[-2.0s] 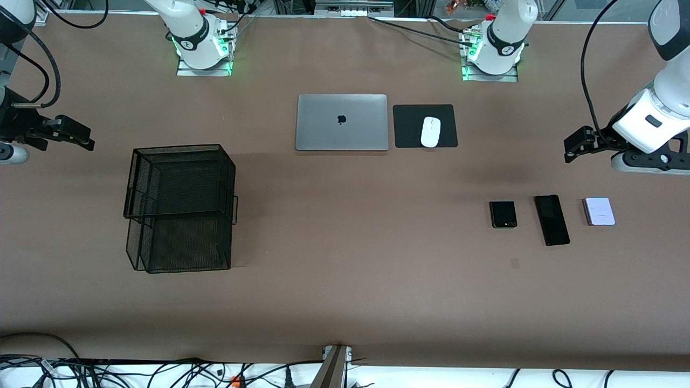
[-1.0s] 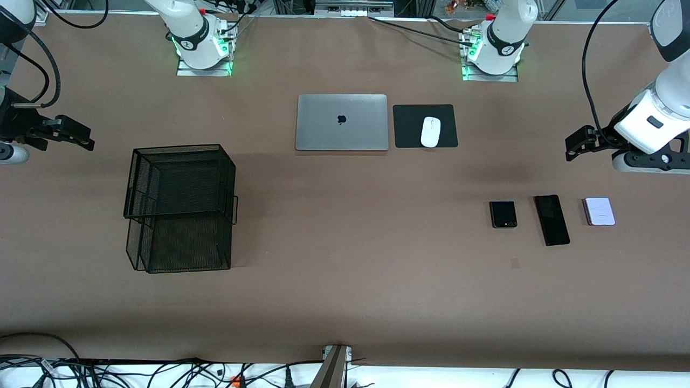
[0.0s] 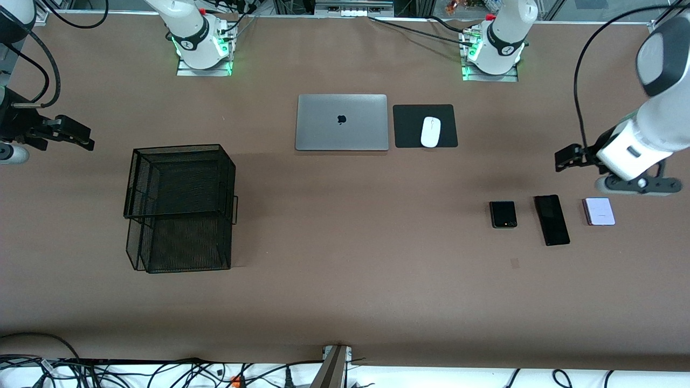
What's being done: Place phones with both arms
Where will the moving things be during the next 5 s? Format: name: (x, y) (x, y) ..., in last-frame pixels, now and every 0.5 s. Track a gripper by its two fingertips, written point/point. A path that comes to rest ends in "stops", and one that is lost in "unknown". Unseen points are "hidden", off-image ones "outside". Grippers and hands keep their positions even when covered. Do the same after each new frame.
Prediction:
small black folded phone: (503, 214) (503, 214) (503, 214) (503, 215) (503, 217) (503, 218) hidden hidden hidden (340, 195) (340, 195)
robot's left gripper: (558, 167)/(598, 169) (529, 193)/(563, 194) (501, 209)/(531, 211) (489, 211)/(516, 213) (491, 214)/(513, 216) (480, 215)/(506, 219) (388, 191)/(414, 196) (328, 187)/(351, 190) (327, 195)/(354, 198) (422, 216)/(456, 215) (542, 218)/(581, 221)
robot's right gripper: (48, 147)/(91, 147) (48, 147)/(91, 147) (48, 147)/(91, 147) (49, 147)/(91, 147) (49, 147)/(91, 147) (50, 147)/(92, 147) (56, 148)/(98, 147) (82, 154)/(124, 151) (88, 159)/(129, 156) (129, 179)/(167, 177) (264, 178)/(298, 181)

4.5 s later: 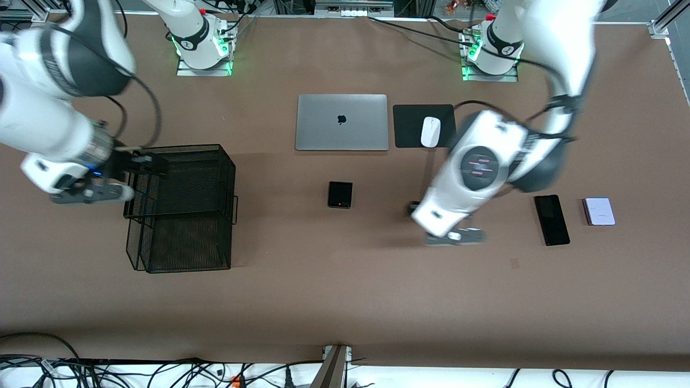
small black folded phone: (340, 195) (340, 195) (340, 195) (340, 195) (340, 195) (340, 195) hidden hidden (147, 184) (156, 189) (158, 191)
long black smartphone: (552, 220) (552, 220) (552, 220) (552, 220) (553, 220) (554, 221) (535, 222) (482, 215) (390, 199) (345, 192) (344, 193)
robot's left gripper: (412, 215)/(446, 213) (536, 220)/(574, 223) (572, 211)/(608, 213) (541, 212)/(572, 214) (537, 215)/(566, 215) (540, 217)/(563, 217) (541, 217)/(566, 218) (468, 208)/(494, 212) (377, 191)/(401, 194) (332, 187)/(354, 188) (360, 204)/(390, 201)
robot's right gripper: (123, 178)/(162, 175) (255, 179)/(290, 182) (323, 176)/(353, 182) (326, 188)/(354, 193) (328, 190)/(355, 194) (331, 192)/(353, 195) (286, 176)/(314, 179) (155, 183)/(186, 181) (134, 179)/(160, 177) (141, 186)/(166, 184) (106, 179)/(140, 176)

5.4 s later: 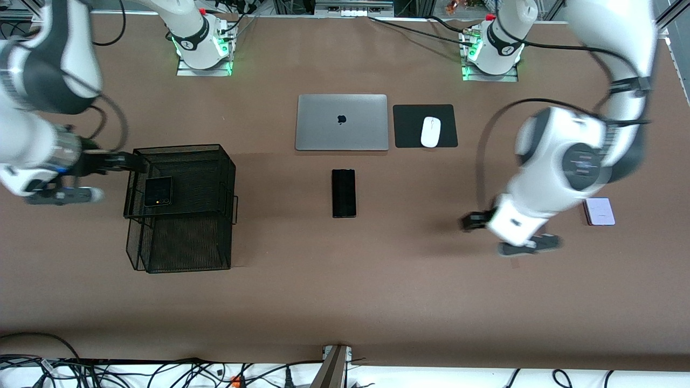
long black smartphone: (344, 193) (344, 193) (344, 193) (344, 193) (344, 193) (344, 193) (347, 193) (335, 187) (289, 185) (238, 182) (188, 180)
lavender folded phone: (599, 211) (599, 211) (599, 211) (599, 211) (599, 211) (599, 211) (600, 212) (603, 216) (549, 215) (485, 212) (423, 210)
robot's left gripper: (464, 228)/(497, 223) (565, 222)/(601, 223) (591, 218)/(625, 220) (583, 210)/(612, 211) (581, 211)/(608, 213) (583, 212)/(611, 213) (584, 209)/(609, 210) (587, 212)/(611, 214) (569, 214)/(593, 218) (498, 214)/(525, 218) (405, 202)/(431, 204)
robot's right gripper: (105, 171)/(142, 169) (243, 167)/(279, 169) (330, 168)/(361, 170) (325, 189)/(353, 188) (329, 192)/(356, 190) (330, 191)/(357, 188) (335, 190)/(357, 187) (326, 181)/(351, 180) (240, 169)/(271, 169) (164, 169)/(192, 167) (177, 173)/(202, 170)

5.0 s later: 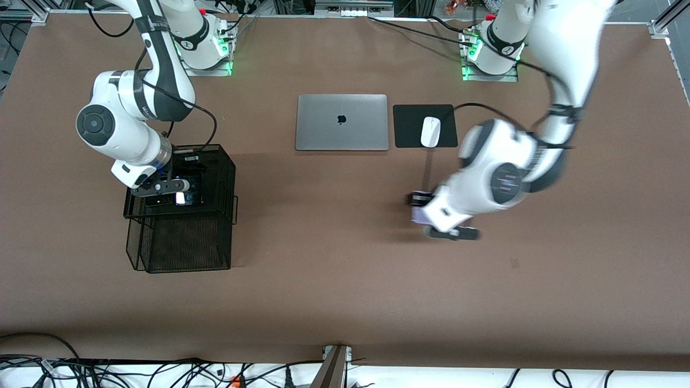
lavender folded phone: (424, 210) (399, 205) (374, 201) (349, 196) (349, 196) (349, 196) (349, 196) (349, 196) (349, 196) (348, 198) (345, 192)
robot's left gripper: (408, 202)/(434, 204) (345, 194)/(369, 195) (334, 192)/(361, 193) (363, 194)/(393, 194) (455, 199)/(490, 200) (555, 176)/(597, 178) (582, 160)/(625, 160) (581, 158)/(624, 158) (575, 157)/(619, 158) stops
robot's right gripper: (177, 173)/(202, 170) (174, 177)/(205, 174) (150, 174)/(184, 171) (134, 170)/(170, 167) (177, 166)/(213, 167) (277, 151)/(310, 157) (328, 168)/(358, 172) (334, 186)/(362, 190) (336, 190)/(363, 193) (337, 193)/(360, 195) (333, 182)/(359, 185)

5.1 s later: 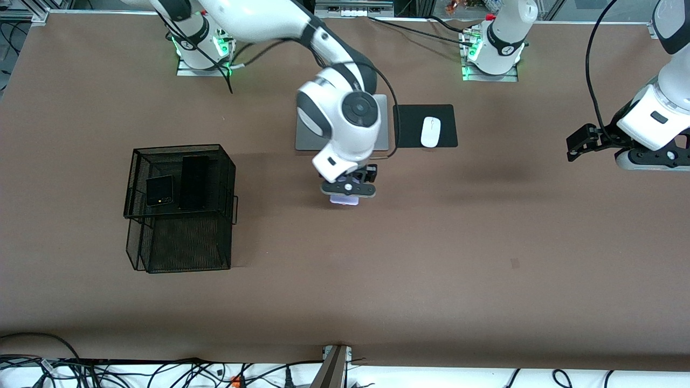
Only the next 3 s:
lavender folded phone: (345, 191) (261, 221) (178, 251) (167, 254) (179, 249) stops
robot's right gripper: (329, 181)/(357, 184) (240, 197)/(272, 196) (148, 240)/(181, 233) (161, 251)/(188, 247) (167, 243)/(195, 240) (133, 234)/(165, 232) (53, 173)/(92, 174)

